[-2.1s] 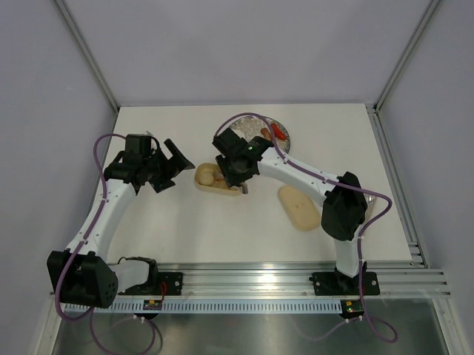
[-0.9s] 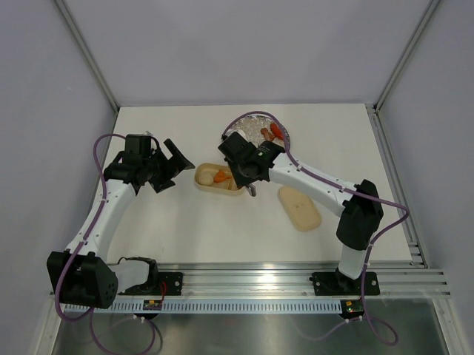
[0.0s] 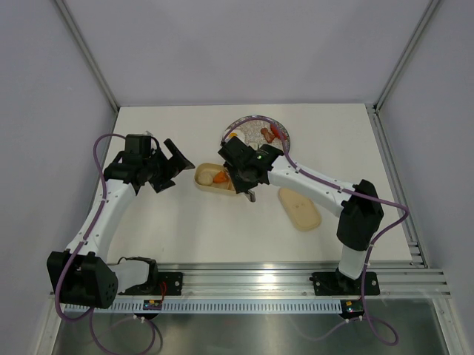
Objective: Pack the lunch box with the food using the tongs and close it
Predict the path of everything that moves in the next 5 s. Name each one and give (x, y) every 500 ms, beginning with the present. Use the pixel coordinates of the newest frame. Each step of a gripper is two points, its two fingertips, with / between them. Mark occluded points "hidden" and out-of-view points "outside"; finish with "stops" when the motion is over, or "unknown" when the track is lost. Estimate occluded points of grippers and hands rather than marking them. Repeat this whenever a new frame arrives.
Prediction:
metal tongs: (239, 183) (236, 186) (237, 185) (262, 172) (310, 162) (333, 159) stops
beige patterned lunch box lid: (299, 207) (299, 207) (299, 207) (299, 207) (299, 207) (299, 207) (299, 207) (299, 207) (299, 207) (298, 206) (288, 200)
robot's right gripper: (238, 189)/(242, 188) (235, 192)/(239, 190) (235, 191)/(239, 189) (249, 168)/(253, 167) (322, 163)/(326, 164) (334, 161)/(339, 163) (326, 152)/(345, 159) (289, 171)/(305, 172) (280, 207)/(293, 205) (285, 210)/(287, 210) (275, 196)/(275, 196)

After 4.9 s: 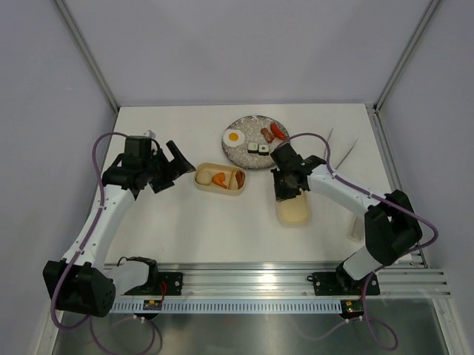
beige patterned lunch box lid: (292, 201) (263, 190) (257, 190) (253, 191) (242, 189) (222, 170) (224, 173) (231, 174) (229, 172) (227, 174) (225, 174)
robot's left gripper: (174, 182)/(194, 168) (216, 195)/(238, 193) (235, 198)/(251, 199) (245, 198)/(247, 198) (233, 198)/(235, 198) (211, 177)/(212, 178) (208, 181)/(210, 182) (215, 185)/(216, 186) (212, 180)/(213, 181) (210, 181)/(211, 182) (206, 181)/(207, 182)
robot's right gripper: (279, 199)/(279, 199) (252, 185)/(252, 185) (247, 185)/(247, 185) (246, 185)/(246, 185) (259, 177)/(269, 182) (283, 177)/(293, 182) (275, 180)/(286, 184) (252, 164)/(261, 173) (247, 160)/(254, 173) (243, 158)/(249, 172) (242, 159)/(245, 169)

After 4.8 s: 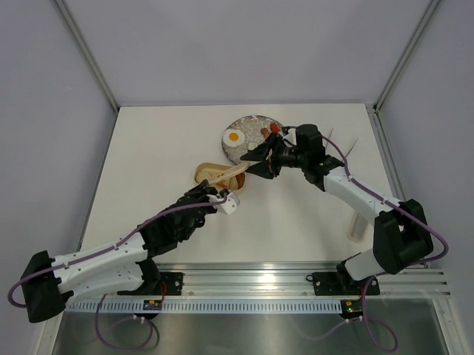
beige patterned lunch box lid: (226, 174) (222, 174) (223, 175) (225, 165) (232, 168) (224, 167) (223, 166) (217, 167) (214, 170) (214, 172) (215, 175)
robot's left gripper: (207, 182)/(208, 183) (206, 180)/(207, 181) (199, 168)/(213, 189) (177, 154)/(204, 169) (162, 148)/(191, 147) (166, 153)/(193, 150) (165, 156)/(193, 154) stops
robot's right gripper: (242, 158)/(245, 169) (242, 165)/(243, 170) (243, 172)/(243, 172) (245, 163)/(245, 163) (249, 170)/(249, 170) (240, 169)/(240, 169) (241, 171)/(241, 171) (235, 165)/(235, 165) (233, 173)/(233, 173) (232, 175)/(232, 175) (233, 180)/(235, 182)

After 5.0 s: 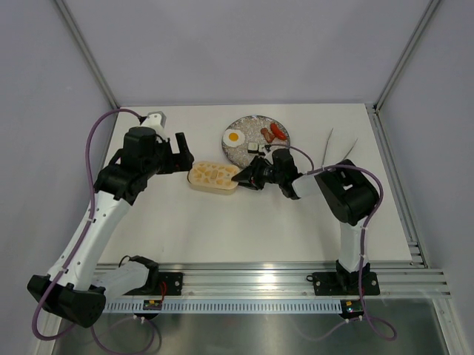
robot's left gripper: (165, 160)/(192, 157) (168, 161)/(193, 155) (164, 169)/(184, 156) (181, 168)/(199, 155) (185, 169)/(202, 156) (181, 169)/(199, 156) (180, 171)/(198, 158) (185, 171)/(201, 158) stops
robot's right gripper: (233, 179)/(236, 182) (236, 178)/(246, 185) (255, 177)/(255, 177) (246, 184)/(246, 184) (238, 183)/(238, 183) (240, 185)/(240, 185) (243, 185)/(243, 185) (232, 179)/(232, 179) (235, 178)/(235, 178) (246, 177)/(246, 177) (243, 183)/(243, 183)

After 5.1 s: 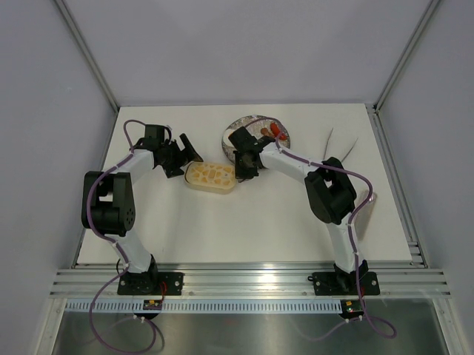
robot's left gripper: (185, 172)/(202, 160) (185, 172)/(202, 160) (181, 171)/(200, 160) (170, 160)/(191, 150) (167, 161)/(188, 151) (165, 161)/(187, 151) (155, 162)/(178, 150) (156, 162)/(178, 150) (157, 163)/(179, 151) stops
robot's right gripper: (240, 181)/(240, 181) (238, 181)/(238, 181) (239, 176)/(239, 176) (231, 166)/(231, 166) (225, 176)/(225, 176) (218, 168)/(218, 168) (198, 174)/(198, 174) (204, 170)/(204, 170) (219, 174)/(219, 174) (223, 166)/(225, 165) (225, 169)/(245, 165)

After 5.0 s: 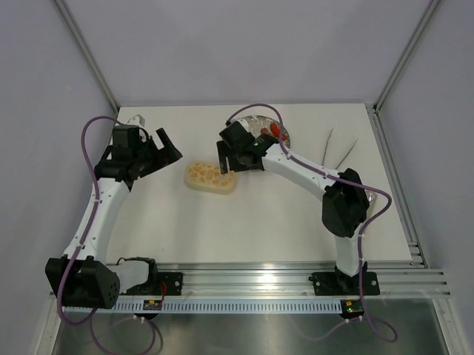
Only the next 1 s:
robot's left gripper: (158, 165)/(180, 154) (162, 172)/(186, 165) (172, 177)/(198, 174)
robot's right gripper: (225, 169)/(245, 165) (263, 168)/(288, 168) (296, 185)/(323, 190)

